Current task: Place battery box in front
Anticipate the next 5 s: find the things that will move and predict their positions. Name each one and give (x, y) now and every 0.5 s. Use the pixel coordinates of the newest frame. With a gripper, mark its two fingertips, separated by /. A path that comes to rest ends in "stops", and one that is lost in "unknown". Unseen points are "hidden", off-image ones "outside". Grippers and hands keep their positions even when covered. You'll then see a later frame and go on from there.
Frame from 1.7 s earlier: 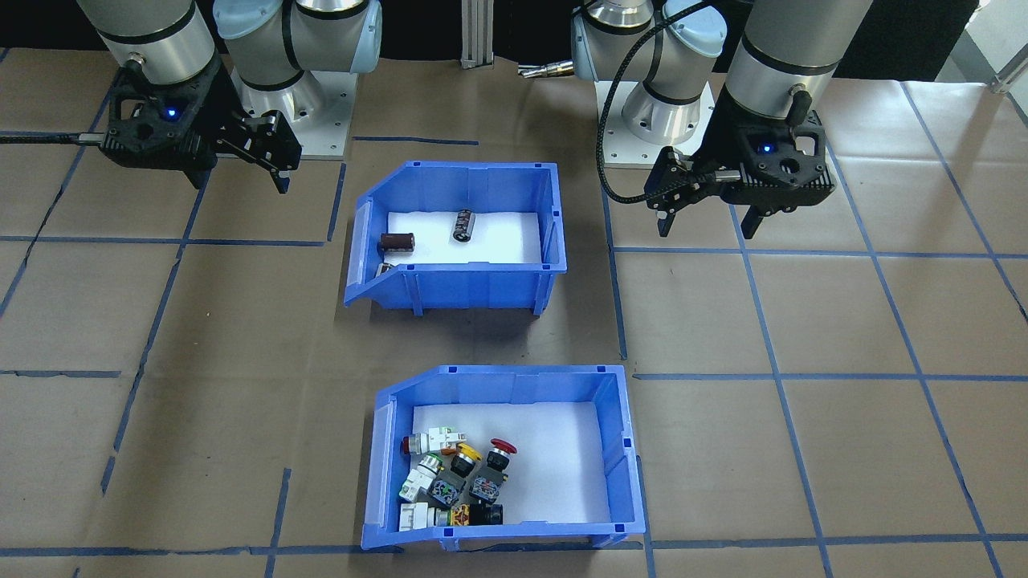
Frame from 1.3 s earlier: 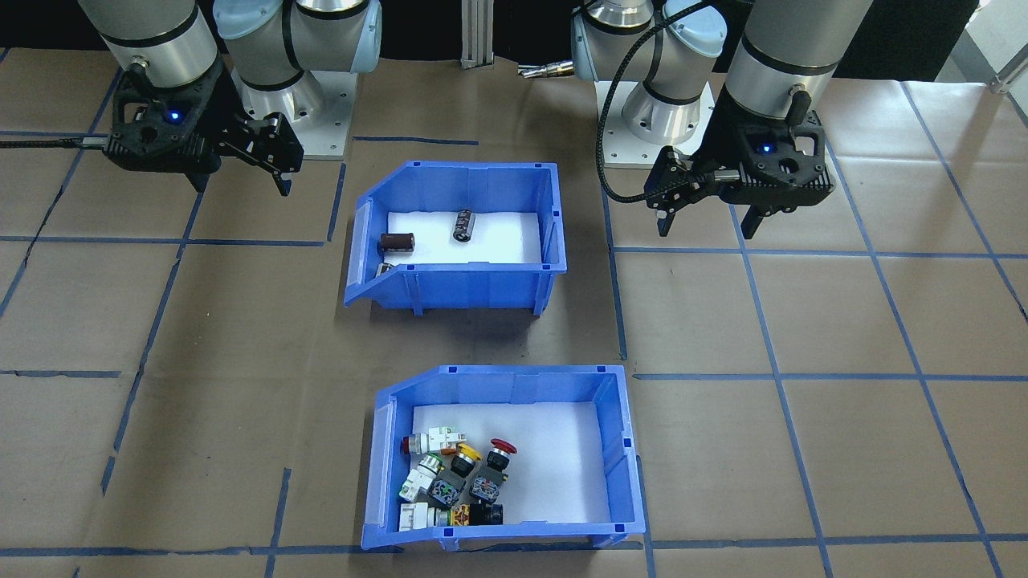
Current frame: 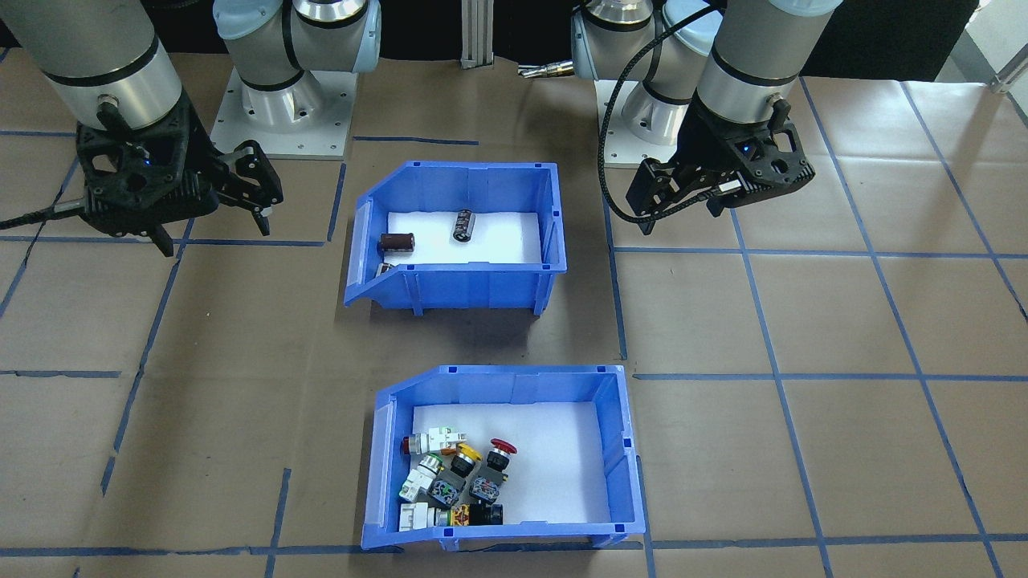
blue bin with batteries: (459, 238) (459, 238) (459, 238) (459, 238) (459, 238) (459, 238) (459, 238) (459, 238) (459, 238) (479, 247) (500, 256)
blue bin with push buttons: (504, 456) (504, 456) (504, 456) (504, 456) (504, 456) (504, 456) (501, 456) (489, 459) (476, 461) (353, 465) (220, 470)
robot's left gripper: (710, 213)/(646, 230) (648, 179)/(608, 210) (575, 126)/(556, 167) (527, 99)/(521, 144) (499, 113)/(498, 158) (488, 138)/(487, 182) (491, 156)/(490, 199) (491, 170)/(491, 207) (490, 186)/(490, 201) (480, 197)/(480, 197) (500, 205)/(500, 205)
robot's right gripper: (263, 228)/(175, 248) (278, 271)/(192, 318) (396, 322)/(341, 389) (490, 325)/(470, 396) (534, 336)/(529, 403) (536, 352)/(533, 414) (527, 380)/(523, 409) (526, 392)/(526, 393) (513, 387)/(513, 387) (412, 396)/(412, 396) (276, 401)/(276, 401)

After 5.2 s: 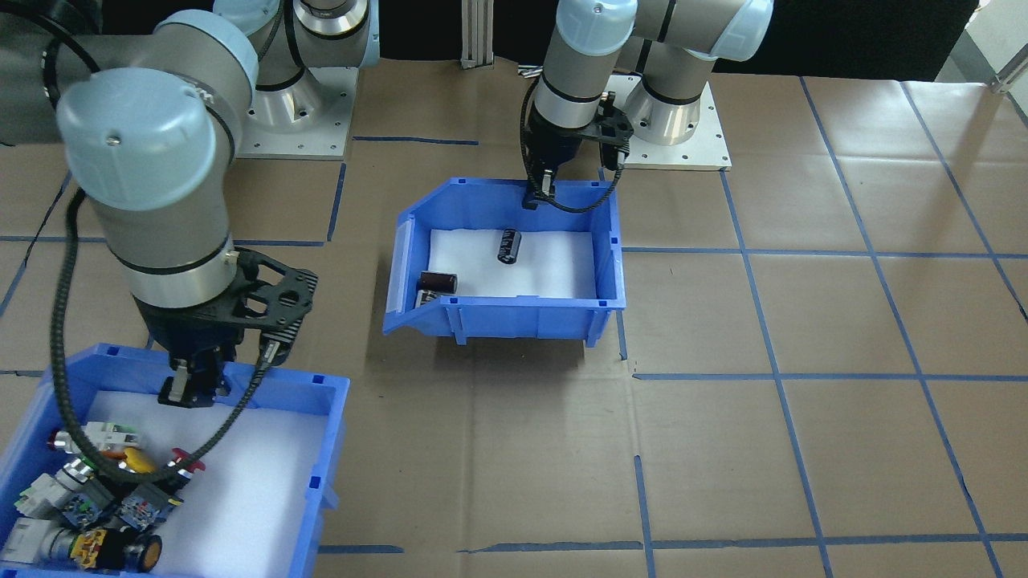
blue bin with batteries: (508, 260) (531, 321) (554, 383) (520, 424) (461, 457) (427, 474) (430, 468) stops
blue bin with push buttons: (170, 472) (151, 406) (131, 340) (131, 312) (139, 301) (155, 284) (183, 260) (222, 245) (267, 235) (312, 230) (360, 236)
robot's left gripper: (529, 207)/(529, 207) (595, 231)/(595, 231) (595, 307)/(595, 307) (528, 380)/(528, 380) (459, 405)/(459, 407) (452, 389)/(452, 409) (457, 363)/(457, 419) (476, 352)/(477, 404) (553, 283)/(538, 337) (617, 181)/(576, 225) (684, 161)/(620, 172)
robot's right gripper: (229, 388)/(229, 388) (151, 325)/(151, 325) (144, 262)/(144, 262) (149, 242)/(149, 242) (160, 232)/(160, 232) (171, 226)/(171, 226) (206, 202)/(206, 202) (243, 187)/(243, 188) (289, 179)/(289, 180) (336, 172)/(336, 172) (382, 178)/(382, 179)

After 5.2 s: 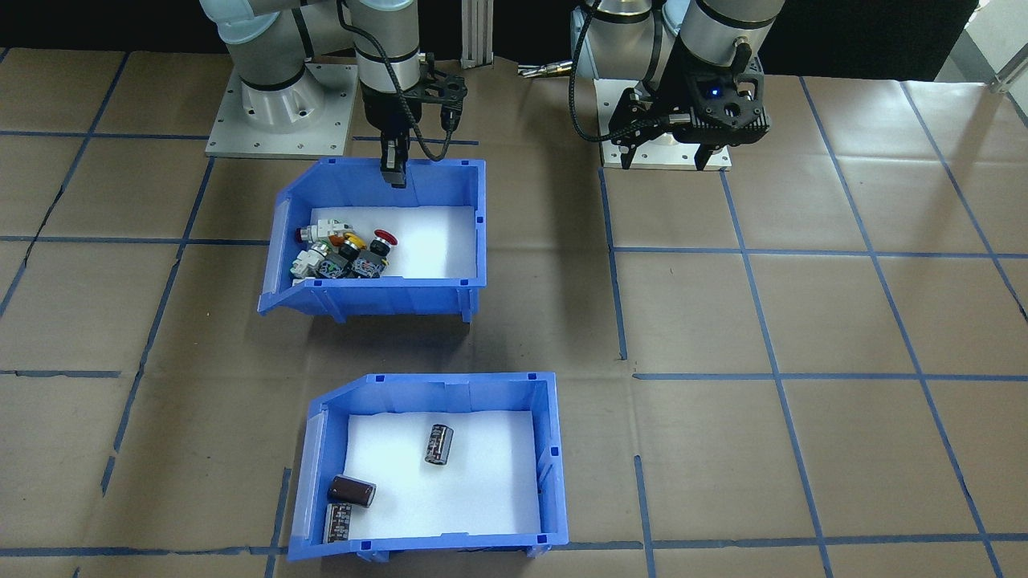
blue bin with push buttons: (377, 238) (391, 238) (405, 238) (418, 238) stops
robot's left gripper: (694, 166)/(626, 166) (707, 167)/(637, 163) (733, 170)/(660, 172) (734, 171)/(660, 173) (727, 171)/(653, 171) (724, 171)/(650, 170) (723, 179)/(649, 179) (723, 183)/(650, 183) (723, 184)/(650, 185) stops
robot's right gripper: (399, 184)/(399, 184) (422, 193)/(422, 193) (432, 182)/(431, 195) (435, 164)/(432, 204) (435, 158)/(431, 198) (417, 140)/(407, 183) (342, 144)/(299, 186) (268, 170)/(188, 187) (251, 218)/(164, 218) (262, 227)/(179, 224) (264, 226)/(182, 223)

